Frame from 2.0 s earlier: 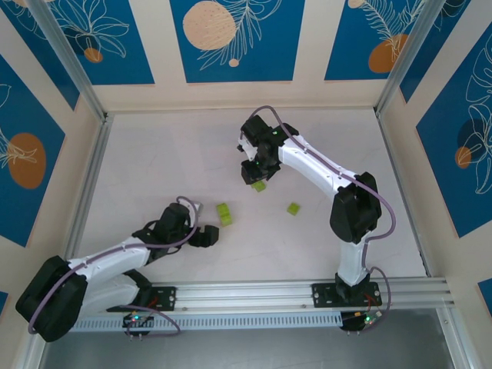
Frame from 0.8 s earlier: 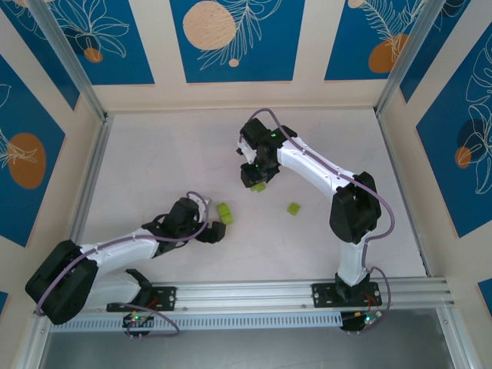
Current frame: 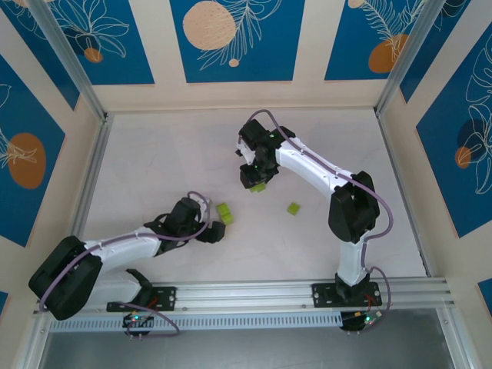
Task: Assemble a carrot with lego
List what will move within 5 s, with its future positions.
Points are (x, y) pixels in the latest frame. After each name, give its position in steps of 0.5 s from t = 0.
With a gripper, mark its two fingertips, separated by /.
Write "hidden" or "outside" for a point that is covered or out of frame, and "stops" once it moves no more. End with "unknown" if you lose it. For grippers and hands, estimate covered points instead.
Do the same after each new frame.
small green lego brick: (253, 187) (249, 189) (242, 194) (233, 201) (232, 205) (231, 208) (230, 210) stops
robot's left gripper: (200, 222)/(222, 228) (206, 220)/(227, 227) (198, 213)/(220, 220) (165, 206)/(189, 203) (160, 203)/(185, 198) stops
robot's right gripper: (248, 185)/(255, 181) (246, 188)/(253, 184) (236, 191)/(243, 186) (226, 204)/(232, 199) (226, 208)/(232, 203) (225, 209)/(231, 204) stops

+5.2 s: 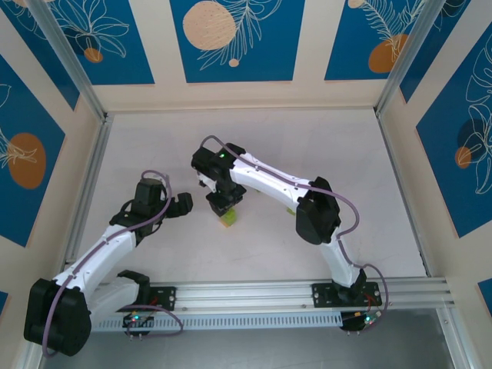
robot's right gripper: (223, 213)/(230, 207) (224, 213)/(231, 207) (223, 212)/(230, 206) (224, 209)/(231, 203) (223, 208)/(229, 201) (224, 211)/(231, 205) (223, 211)/(230, 205) (223, 212)/(230, 205) (222, 212)/(231, 205) (217, 209)/(228, 200) (227, 196)/(229, 195)

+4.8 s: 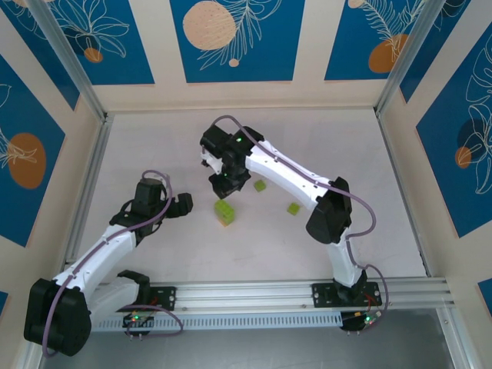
robot's right gripper: (223, 195)/(227, 192) (227, 200)/(229, 199) (224, 205)/(226, 204) (224, 206)/(226, 204) (224, 207)/(226, 205) (224, 208)/(226, 206) (223, 209)/(226, 207) (222, 208)/(225, 207) (223, 208)/(225, 206) (222, 209)/(225, 207) (221, 211)/(224, 210)

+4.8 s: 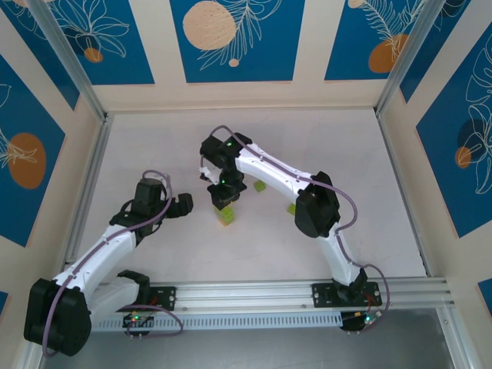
orange and green lego stack: (224, 214) (224, 214) (224, 214) (224, 213) (224, 213) (225, 213) (225, 214) (228, 226) (229, 236) (229, 240) (230, 241)
small green lego brick: (228, 213) (228, 213) (228, 213) (228, 211) (229, 211) (229, 212) (230, 213) (232, 223) (234, 229) hidden hidden
robot's right gripper: (222, 210)/(224, 209) (221, 211)/(223, 209) (222, 209)/(227, 206) (221, 203)/(233, 194) (225, 214)/(236, 202) (223, 212)/(231, 202) (223, 216)/(231, 206) (227, 218)/(232, 210) (232, 238)/(234, 229) (232, 243)/(233, 232) (233, 246)/(235, 230)

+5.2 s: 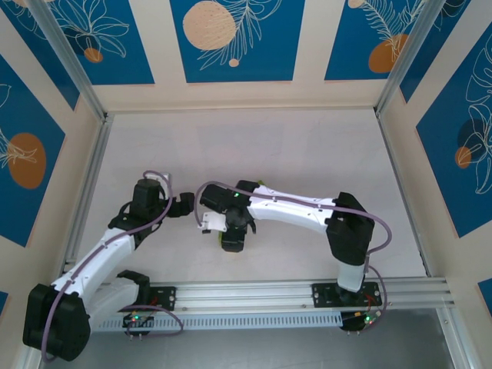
robot's left gripper: (166, 199)/(190, 197) (176, 194)/(196, 201) (209, 210)/(222, 230) (223, 218)/(235, 240) (228, 224)/(236, 246) (231, 225)/(237, 247) stops
robot's right gripper: (233, 245)/(234, 227) (246, 192)/(260, 175) (280, 197)/(298, 190) (282, 197)/(300, 191) (278, 191)/(296, 186) (278, 198)/(296, 196) (285, 195)/(301, 199) (287, 201)/(301, 207) (289, 206)/(300, 211) stops

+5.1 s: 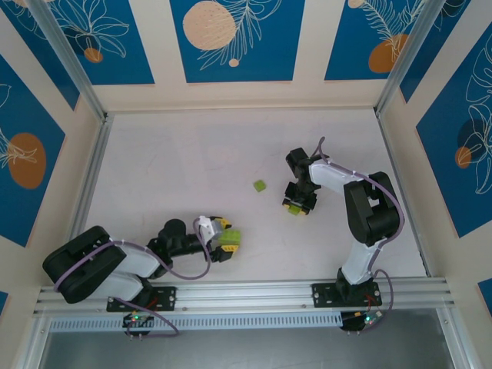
small green lego brick: (294, 209) (294, 209) (294, 209) (294, 209) (290, 208) (277, 208) (256, 218) (250, 227) (246, 236) stops
robot's left gripper: (231, 226)/(238, 245) (227, 224)/(234, 241) (228, 224)/(234, 241) (230, 229)/(233, 240) (232, 234)/(234, 242) (235, 236)/(236, 244) stops
robot's right gripper: (290, 207)/(300, 211) (290, 206)/(300, 210) (290, 206)/(299, 210) (291, 207)/(298, 209) (291, 207)/(297, 210) (271, 201)/(279, 202) (253, 217)/(260, 216) (245, 226)/(252, 225) (244, 233)/(251, 232) stops

